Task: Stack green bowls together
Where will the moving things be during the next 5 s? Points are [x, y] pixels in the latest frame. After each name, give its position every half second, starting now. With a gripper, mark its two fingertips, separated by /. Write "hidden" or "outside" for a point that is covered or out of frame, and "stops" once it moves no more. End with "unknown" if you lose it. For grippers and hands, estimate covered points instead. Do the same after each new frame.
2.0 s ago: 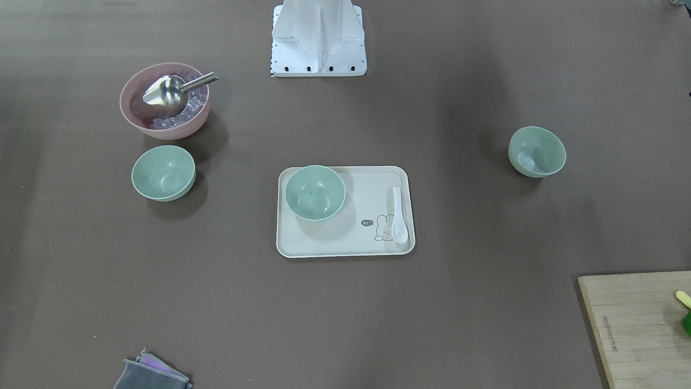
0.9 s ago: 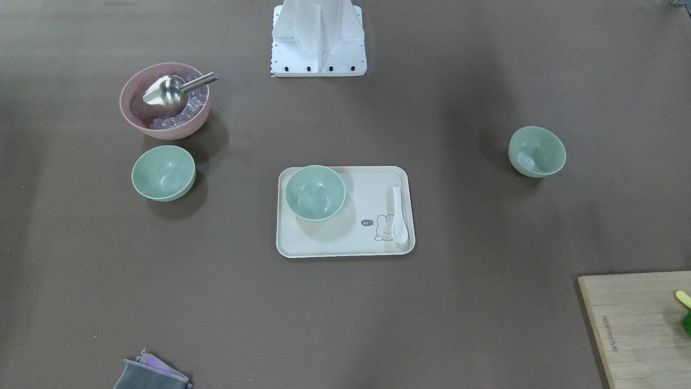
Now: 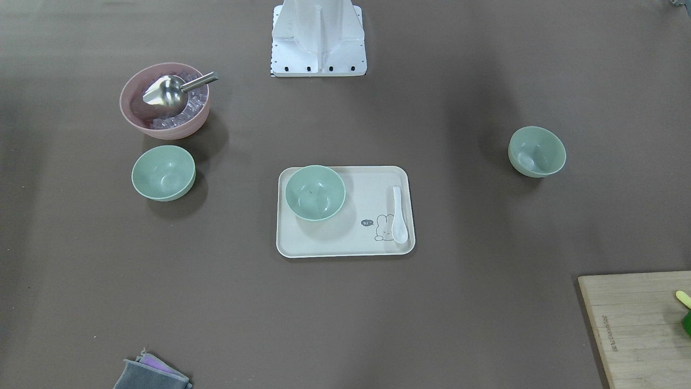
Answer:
robot's left gripper: outside outside outside/[690, 127] [648, 151]/[612, 152] [592, 162]/[559, 163] [574, 158]/[542, 158] [557, 153]/[543, 152] [558, 148]/[547, 147] [559, 148]/[550, 147] [558, 145]/[557, 145] [553, 156]/[551, 156]

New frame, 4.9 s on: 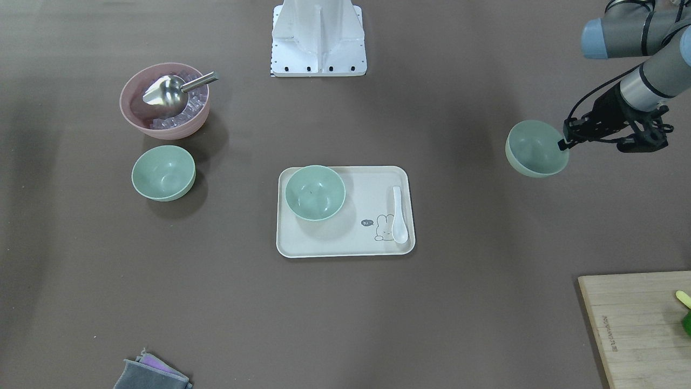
green bowl: [537, 149] [507, 161] [478, 173] [452, 184] [452, 184] [452, 184] [452, 184] [452, 184] [418, 181] [378, 179] [338, 176]
green bowl: [163, 173] [163, 173] [163, 173] [163, 173] [163, 173] [163, 173] [164, 170] [165, 165] [161, 175] [156, 188] [151, 201]
robot's left gripper: [561, 148]/[560, 148] [524, 169]/[523, 169] [486, 176]/[485, 177] [482, 178]/[480, 178] [481, 178]/[480, 178] [481, 178]/[480, 178] [482, 177]/[480, 177] [482, 177]/[480, 177] [458, 179]/[457, 179] [400, 183]/[399, 183] [368, 172]/[366, 172]
robot's right gripper: outside [15, 192]/outside [102, 196]/[57, 203] [147, 191]/[108, 200] [162, 182]/[127, 191] [152, 179]/[126, 185] [145, 179]/[132, 182] [141, 174]/[140, 174] [135, 175]/[133, 176] [124, 195]/[122, 195] [122, 202]/[120, 202]

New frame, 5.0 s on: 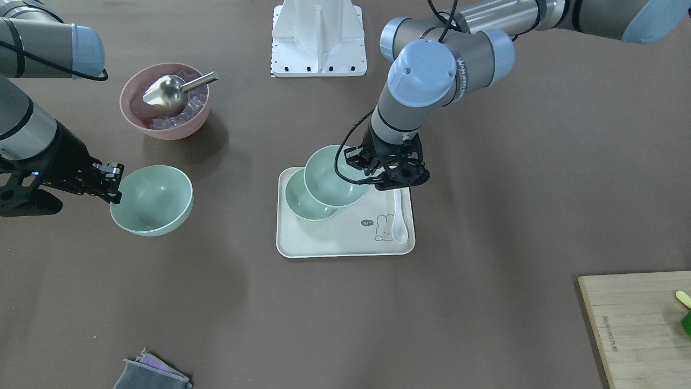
green bowl: [338, 176] [328, 180] [317, 184] [314, 185] [314, 185] [314, 186] stops
robot's left gripper: [368, 172]/[366, 172] [349, 178]/[347, 178] [344, 180]/[342, 180] [344, 181]/[343, 181] [343, 180]/[342, 180] [342, 180]/[341, 180] [341, 182]/[340, 182] stops

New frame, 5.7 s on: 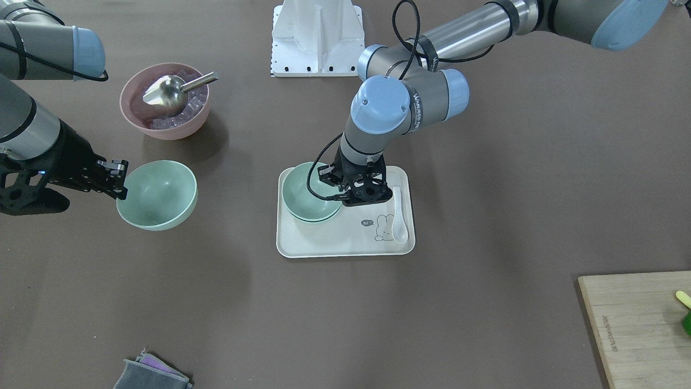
green bowl: [157, 196] [155, 196] [154, 196] [156, 195] [172, 193] [200, 192] [243, 191] [287, 191] [305, 190] stops
robot's left gripper: [342, 187]/[340, 187] [340, 186]/[339, 187] [339, 189]/[337, 189] [346, 187]/[325, 188] [374, 182]/[334, 186] [451, 177]/[409, 178] [496, 172]/[453, 173] stops
robot's right gripper: [128, 198]/[126, 198] [128, 198]/[126, 198] [126, 198]/[124, 198] [125, 198]/[123, 198] [133, 197]/[131, 197] [182, 194]/[180, 194] [258, 195]/[256, 195] [276, 195]/[274, 195] stops

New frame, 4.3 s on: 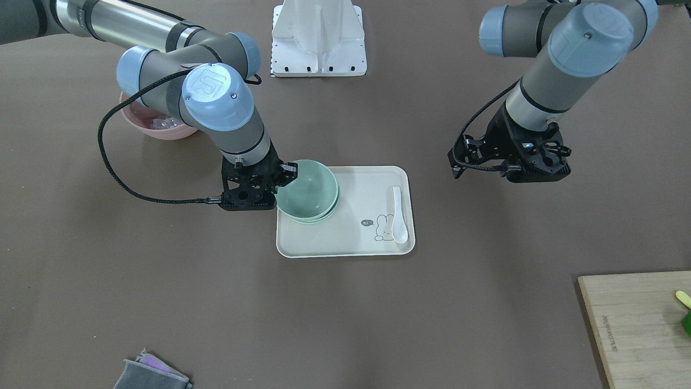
robot's left gripper: [498, 174]/[455, 175] [498, 174]/[455, 175] [497, 175]/[455, 176] [497, 174]/[454, 175] [496, 174]/[453, 175] [496, 175]/[454, 177] [496, 176]/[454, 178] [496, 177]/[454, 179] [506, 173]/[464, 174] [593, 172]/[547, 173] [690, 174]/[645, 176]
robot's right gripper: [277, 194]/[275, 194] [279, 192]/[277, 192] [280, 192]/[279, 192] [282, 191]/[280, 191] [281, 191]/[280, 191] [282, 194]/[280, 194] [283, 197]/[281, 197] [293, 195]/[272, 197] [262, 185]/[216, 185] [89, 189]/[32, 192] outside

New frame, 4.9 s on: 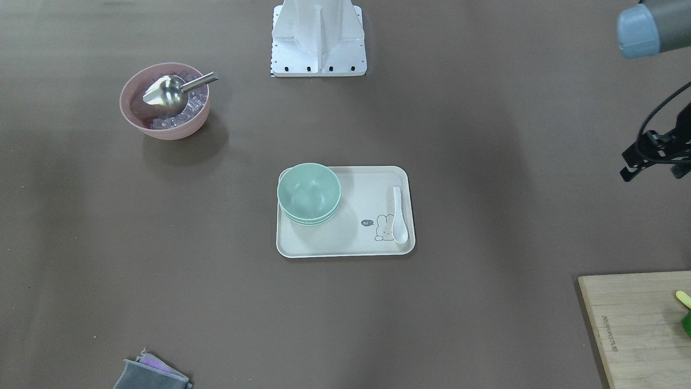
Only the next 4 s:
robot's left gripper: [672, 176]/[625, 178] outside/[677, 165] outside/[690, 164] outside outside outside stops

